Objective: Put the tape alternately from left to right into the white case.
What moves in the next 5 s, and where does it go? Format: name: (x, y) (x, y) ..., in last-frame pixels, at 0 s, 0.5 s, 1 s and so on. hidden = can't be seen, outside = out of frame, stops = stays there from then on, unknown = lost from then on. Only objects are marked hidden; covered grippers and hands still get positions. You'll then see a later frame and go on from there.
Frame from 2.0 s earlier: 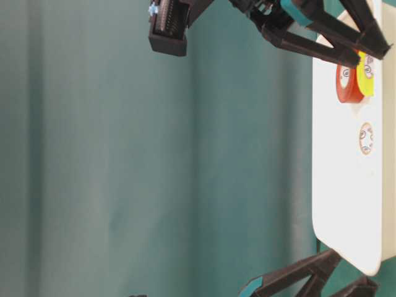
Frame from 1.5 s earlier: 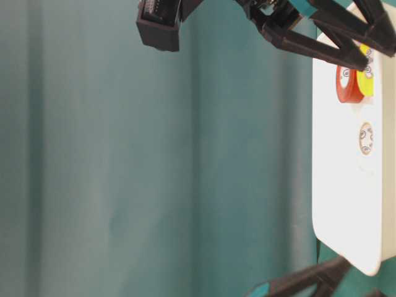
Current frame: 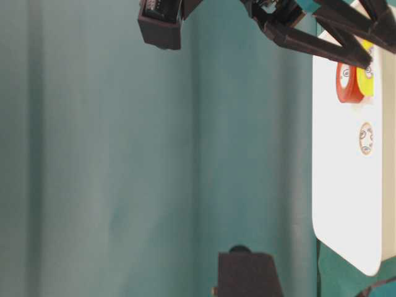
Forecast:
teal tape roll: hidden hidden hidden hidden (382, 272) (324, 225) (314, 195) (317, 170) (320, 145) (347, 131) (349, 131)
robot's left gripper: outside outside outside outside outside (286, 233) (273, 192) (291, 161) (294, 154) (290, 148) (281, 169)
robot's right gripper: (348, 42) (348, 41) (348, 41) (348, 41) (349, 41) (349, 41) (353, 37) (353, 37) (353, 36) (353, 36) (356, 34)

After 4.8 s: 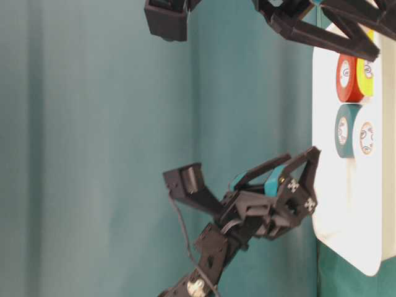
robot's left gripper: (291, 160) (280, 175) (287, 196) (306, 226) (326, 248) (349, 268) (352, 271) (351, 270) (343, 262) stops
robot's right gripper: (356, 33) (355, 34) (356, 33) (356, 34) (347, 41) (348, 36) (347, 37) (350, 32) (363, 54) outside outside

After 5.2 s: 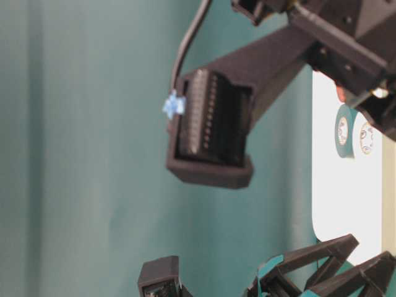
black tape roll: hidden hidden hidden hidden hidden hidden (356, 158) (295, 173) (292, 187) (307, 187) (327, 193)
robot's left gripper: (344, 262) (345, 263) (346, 264) (346, 263) (347, 264) (349, 266) (350, 267) (352, 268) stops
robot's right gripper: outside outside outside outside outside outside (312, 148) (268, 159) (267, 173) (281, 173) (282, 174)

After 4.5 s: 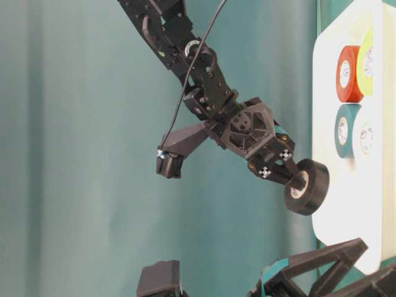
black tape roll: (307, 187) (327, 193) (347, 199) stops
robot's left gripper: (352, 269) (352, 269) (353, 269) (353, 270) (353, 270) (353, 270) (356, 273) (366, 282) outside outside outside
robot's right gripper: (282, 173) (282, 174) (290, 168) (302, 143) (283, 128) (281, 111) (303, 90) (303, 89) (303, 89) (305, 87) (310, 83)

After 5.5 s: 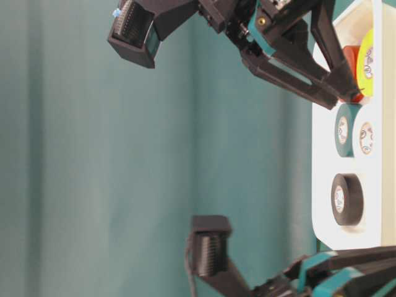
blue tape roll: hidden (379, 260) (362, 237) (351, 211) (350, 203) (358, 204) (368, 206) stops
robot's left gripper: outside (342, 262) (317, 238) (315, 215) (323, 203) (323, 209) (303, 216) (303, 231) (323, 243) (339, 257) (350, 267)
robot's right gripper: (311, 82) (313, 80) (313, 80) (314, 80) (314, 80) (314, 80) (314, 80) (314, 80) (314, 80) (317, 77) (323, 72)

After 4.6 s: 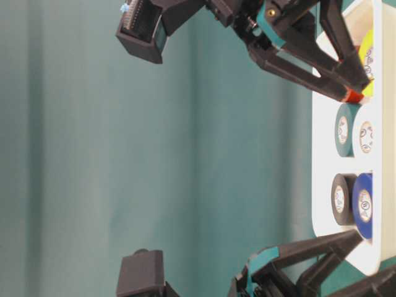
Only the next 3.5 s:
robot's left gripper: (344, 262) (348, 266) (325, 273) outside outside outside outside outside
robot's right gripper: (320, 75) (322, 72) (326, 66) (312, 27) (285, 13) outside outside outside

